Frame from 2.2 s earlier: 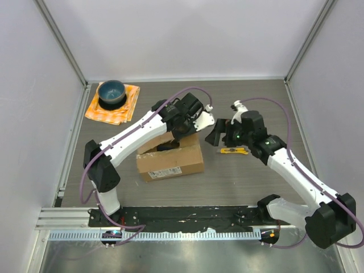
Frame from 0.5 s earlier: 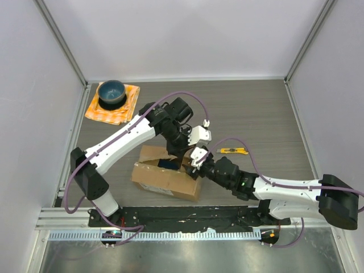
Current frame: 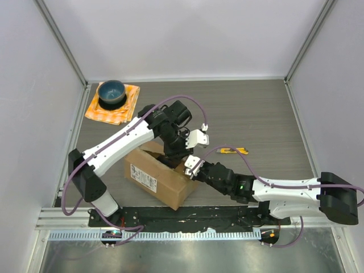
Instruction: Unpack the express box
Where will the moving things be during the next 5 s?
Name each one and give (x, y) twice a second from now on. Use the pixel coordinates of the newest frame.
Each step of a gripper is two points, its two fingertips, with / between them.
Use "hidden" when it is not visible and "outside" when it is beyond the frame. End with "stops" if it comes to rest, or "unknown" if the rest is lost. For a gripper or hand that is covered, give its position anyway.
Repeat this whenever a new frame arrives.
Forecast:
brown cardboard box: (162, 175) (166, 178) (167, 178) (168, 178) (170, 163) (172, 154) (173, 158) (173, 162) (173, 162) (173, 161) (172, 159)
robot's left gripper: (179, 155)/(179, 163) (158, 150)/(159, 159) (162, 145)/(163, 155) (163, 152)/(163, 154) (160, 140)/(160, 141) (158, 140)/(158, 141) (157, 144)/(157, 144) (158, 149)/(158, 149) (158, 152)/(158, 152) (157, 149)/(157, 149) (155, 148)/(155, 148)
robot's right gripper: (190, 161)/(190, 161) (195, 163)/(195, 163) (195, 166)/(195, 165) (195, 166)/(195, 166) (196, 163)/(211, 148) (181, 167)/(184, 164) (168, 163)/(171, 160) (164, 165)/(166, 162) (162, 164)/(163, 162) stops

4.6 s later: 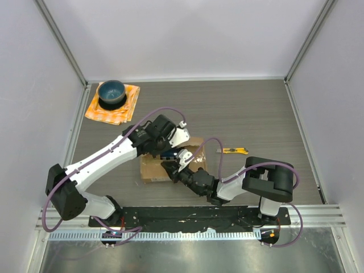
robot's left gripper: (157, 147)/(157, 147) (155, 147)/(155, 148) (154, 152)/(154, 153) (150, 151)/(155, 161) (138, 155)/(148, 174) (140, 151)/(150, 170) (143, 151)/(149, 164) (139, 142)/(149, 160) (146, 149)/(147, 151) (143, 149)/(144, 151) (141, 142)/(142, 144)
robot's right gripper: (162, 164)/(163, 163) (162, 166)/(163, 165) (163, 167)/(165, 165) (166, 163)/(169, 161) (166, 160)/(168, 159) (166, 160)/(169, 159) (167, 159)/(169, 158) (167, 158)/(169, 157) (167, 158)/(169, 157) (166, 159)/(167, 158) (163, 160)/(164, 160)

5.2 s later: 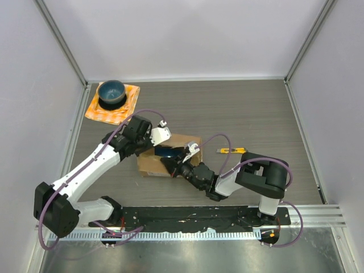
brown cardboard box: (170, 156) (163, 157) (156, 158) (153, 150) (153, 148) (154, 148) (154, 150) (153, 151) (152, 151) (151, 151) (163, 153)
yellow utility knife: (233, 151) (233, 151) (233, 151) hidden (233, 151) (233, 151) (234, 148) (233, 148) (232, 148) (222, 149) (212, 150)
robot's left gripper: (140, 143)/(141, 144) (137, 141)/(138, 142) (129, 145)/(130, 146) (125, 139)/(125, 140) (122, 142)/(123, 143) (123, 143)/(124, 143) (123, 145)/(124, 146) (123, 142)/(129, 147) (104, 130)/(120, 144) (106, 152)/(113, 171) (132, 169)/(131, 189)
robot's right gripper: (163, 161)/(163, 161) (161, 164)/(161, 164) (177, 158)/(189, 151) (216, 151)/(236, 147) (221, 145)/(238, 136) (231, 159)/(243, 145) (233, 152)/(243, 142) (228, 148)/(235, 142) (228, 148)/(232, 146) (219, 147)/(223, 146) (207, 149)/(211, 148)

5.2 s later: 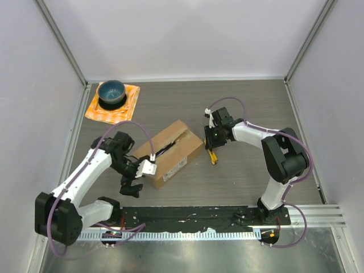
yellow utility knife: (210, 151) (222, 152) (198, 159) hidden hidden hidden (181, 142) (180, 144) (180, 146) (183, 153) (194, 166)
robot's left gripper: (144, 177)/(139, 196) (155, 157)/(152, 178) (158, 146)/(161, 163) (166, 143)/(170, 153) (168, 149)/(170, 153) (169, 152)/(170, 152) (171, 135)/(171, 136) (170, 138)/(170, 138) (170, 138)/(170, 138) (162, 144)/(165, 151) (127, 132)/(139, 145)
robot's right gripper: (208, 149)/(212, 148) (218, 148)/(223, 147) (190, 154)/(194, 150) (178, 162)/(181, 156) (172, 158)/(176, 153) (171, 158)/(175, 153) (189, 151)/(202, 136) (181, 146)/(187, 134) (177, 150)/(178, 145) (185, 152)/(186, 151) (196, 171)/(197, 171)

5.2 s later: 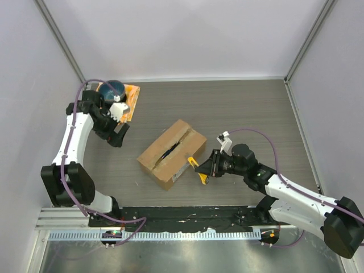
brown cardboard box: (172, 154) (174, 151) (175, 149) (175, 147) (175, 147) (175, 147) (175, 147) (174, 147) (174, 147) (174, 146) (192, 142)
yellow utility knife: (197, 170) (199, 150) (202, 132) (207, 128) (210, 147) (210, 151) (208, 153) (210, 154) (212, 154) (213, 154) (216, 157)
robot's left gripper: (108, 135)/(122, 146) (130, 153)/(138, 166) (150, 167)/(149, 183) (146, 126)/(153, 145) (161, 117)/(167, 131) (162, 137)/(147, 153) (175, 152)/(155, 159) (177, 151)/(171, 153) (171, 149)/(166, 150) (167, 150)/(167, 150) (187, 134)/(187, 134)
robot's right gripper: (196, 170)/(197, 170) (197, 151)/(198, 151) (195, 129)/(196, 130) (207, 123)/(209, 123) (209, 146)/(210, 146) (209, 154)/(210, 154) (207, 153)/(208, 154) (209, 154)/(209, 154) (211, 153)/(211, 154) (211, 155)/(212, 155) (214, 155)/(215, 155)

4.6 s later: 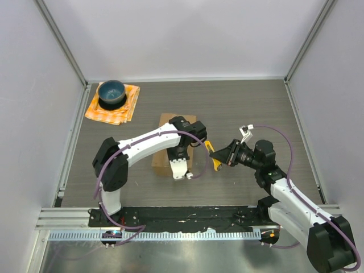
brown cardboard box: (175, 146) (193, 142) (193, 142) (193, 142) (192, 141) stops
yellow utility knife: (213, 155) (216, 161) (217, 173) (215, 180) (214, 179) (214, 177) (213, 176) stops
robot's left gripper: (171, 148)/(170, 148) (181, 135)/(181, 135) (186, 132)/(181, 138) (192, 138)/(186, 143) (190, 145)/(185, 148) (194, 143)/(189, 146) (187, 146)/(185, 147) (193, 142)/(191, 143) stops
robot's right gripper: (211, 155)/(212, 155) (216, 157)/(217, 157) (215, 176)/(215, 177) (213, 179)/(213, 180) (212, 176)/(212, 177) (212, 176)/(212, 177) (212, 177)/(212, 177) (211, 175)/(212, 175) (211, 172)/(212, 172) (212, 172)/(212, 172) (212, 175)/(212, 175)

